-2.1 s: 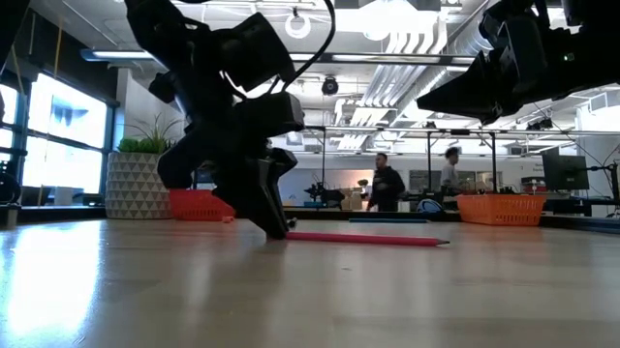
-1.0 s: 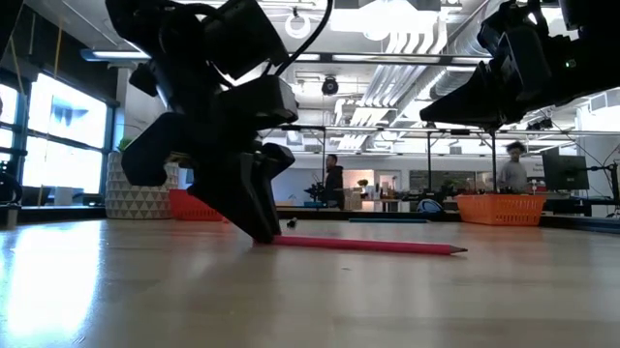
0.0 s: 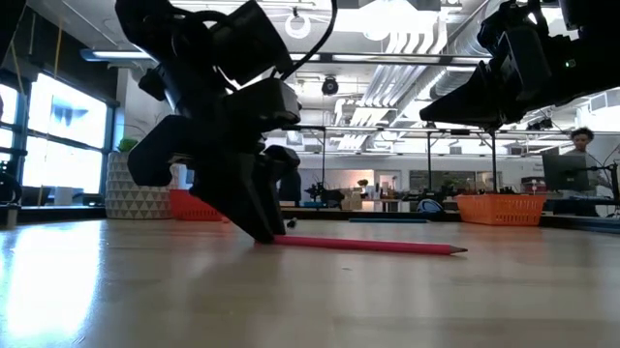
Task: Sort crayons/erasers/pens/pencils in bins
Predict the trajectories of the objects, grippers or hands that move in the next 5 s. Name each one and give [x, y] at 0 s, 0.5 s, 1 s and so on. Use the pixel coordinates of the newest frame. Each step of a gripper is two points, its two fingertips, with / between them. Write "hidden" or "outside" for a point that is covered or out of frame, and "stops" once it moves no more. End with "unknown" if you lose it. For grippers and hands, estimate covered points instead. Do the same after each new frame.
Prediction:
robot's left gripper: [290, 239]/[281, 244] [281, 245]/[280, 245] [281, 243]/[281, 243] [284, 233]/[284, 233] [286, 229]/[286, 229] [246, 238]/[246, 238] [239, 158]/[239, 158] [236, 152]/[236, 152] [236, 154]/[236, 154] [245, 156]/[244, 155] [235, 119]/[224, 110]
robot's right gripper: [420, 114]/[420, 114] [420, 114]/[420, 114] [420, 114]/[420, 114] [418, 112]/[418, 112] [372, 116]/[373, 117] [384, 171]/[389, 174] [396, 200]/[399, 201] [406, 238]/[409, 233] [411, 257]/[411, 251] [418, 267]/[418, 267] [402, 245]/[402, 245]

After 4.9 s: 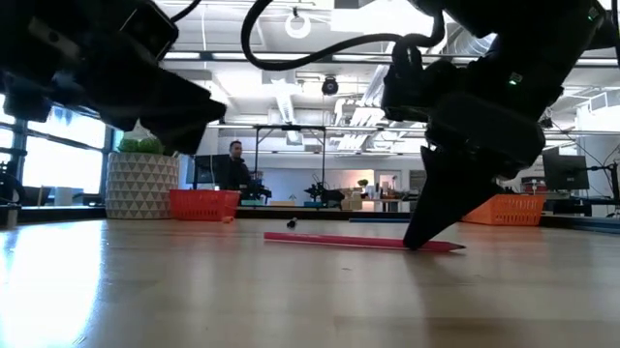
red pencil: [363, 242] [326, 198] [289, 155] [285, 162] [288, 160] [293, 159] [280, 167] [241, 164] [218, 149] [224, 160] [225, 172]
robot's left gripper: [242, 127]/[232, 120] [222, 81]/[204, 61] [219, 65]/[199, 46] [216, 75]/[193, 89] [260, 132]/[243, 159] [251, 144]/[243, 156] [238, 156]/[237, 157] [199, 164]/[198, 165] [185, 146]/[185, 146] [201, 169]/[201, 169] [205, 172]/[205, 172]
robot's right gripper: [408, 246]/[409, 246] [354, 206]/[355, 206] [320, 165]/[321, 166] [324, 175]/[325, 175] [325, 173]/[325, 174] [325, 168]/[325, 169] [320, 162]/[324, 165] [337, 62]/[344, 82] [355, 70]/[355, 72] stops

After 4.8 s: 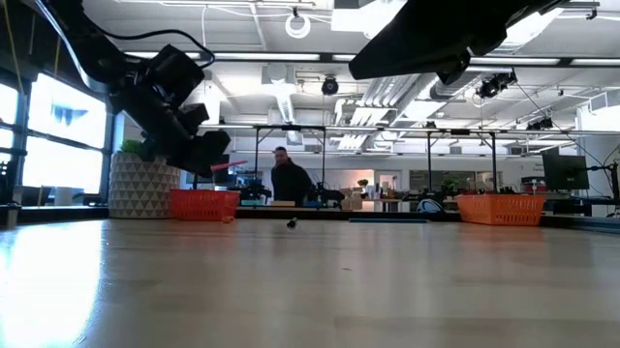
red pencil: [227, 165] [223, 181] [220, 197] stops
robot's left gripper: [206, 169]/[206, 169] [204, 173]/[205, 173] [200, 175]/[204, 176] [225, 141]/[225, 141] [217, 112]/[217, 112] [191, 96]/[191, 96] [193, 106]/[193, 106] [195, 113]/[195, 113] stops
robot's right gripper: [354, 70]/[354, 70] [354, 70]/[354, 70] [354, 70]/[354, 70] [355, 70]/[355, 70] [437, 90]/[437, 90] [543, 153]/[543, 153] [567, 177]/[567, 177] outside outside outside outside

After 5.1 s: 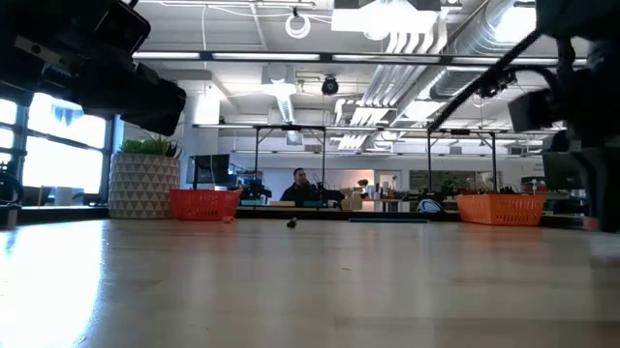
small red eraser: [598, 224] [412, 130] [331, 67] [321, 45] [323, 44] [325, 45] [321, 63] [290, 65] [252, 61] hidden hidden
robot's left gripper: [195, 113]/[195, 113] [230, 91]/[224, 87] [307, 58]/[304, 52] [313, 49]/[311, 42] [339, 47]/[338, 42] [339, 47]/[339, 47] [336, 72]/[336, 72] [317, 52]/[317, 52] [201, 61]/[201, 61] outside outside
robot's right gripper: [611, 232]/[609, 232] [392, 113]/[392, 114] [321, 73]/[321, 74] [316, 46]/[316, 46] [317, 44]/[317, 45] [316, 42]/[317, 47] [321, 64]/[325, 81] [321, 54]/[323, 75] [324, 65]/[325, 80] [328, 83]/[328, 85] [330, 87]/[330, 87]

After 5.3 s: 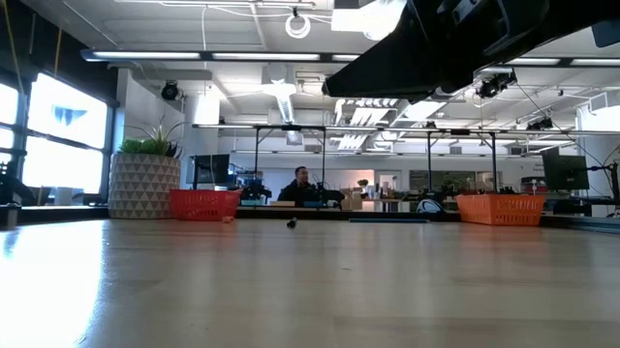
black pen: hidden hidden hidden hidden hidden hidden hidden hidden [33, 221] [111, 188] [238, 124]
robot's left gripper: outside outside outside outside outside [28, 213]/[28, 213] [24, 211]/[4, 211] [33, 242]/outside [27, 248]/[25, 249] [128, 196]/[127, 196] [262, 124]/[262, 124]
robot's right gripper: [330, 87]/[330, 87] [315, 83]/[315, 83] [310, 68]/[310, 68] [311, 85]/[311, 85] [312, 87]/[312, 87] [315, 94]/[315, 94] [319, 101]/[319, 101] [320, 104]/[320, 104] [322, 108]/[322, 108] [331, 128]/[331, 128] [345, 128]/[345, 128]

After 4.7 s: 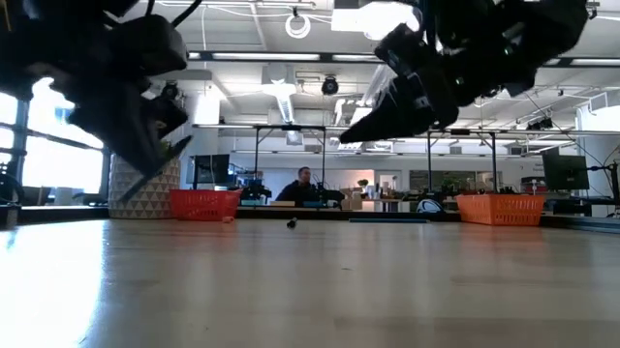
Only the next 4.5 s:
black pen: [155, 169] [280, 101] [305, 101] [317, 91] [323, 85] [322, 78] [348, 85] [412, 125] [480, 174] hidden
robot's left gripper: [166, 182]/[166, 182] [287, 104]/[287, 104] [309, 105]/[309, 105] [314, 100]/[314, 100] [325, 83]/[325, 83] [323, 88]/[324, 84] [316, 90]/[317, 80] [302, 98]/[303, 89] stops
robot's right gripper: [339, 140]/[339, 140] [332, 108]/[333, 109] [317, 90]/[320, 102] [317, 72]/[317, 89] [316, 67]/[316, 75] [316, 68]/[316, 70] [328, 62]/[328, 63] [426, 131]/[426, 131] [477, 182]/[477, 182] [478, 197]/[483, 195]

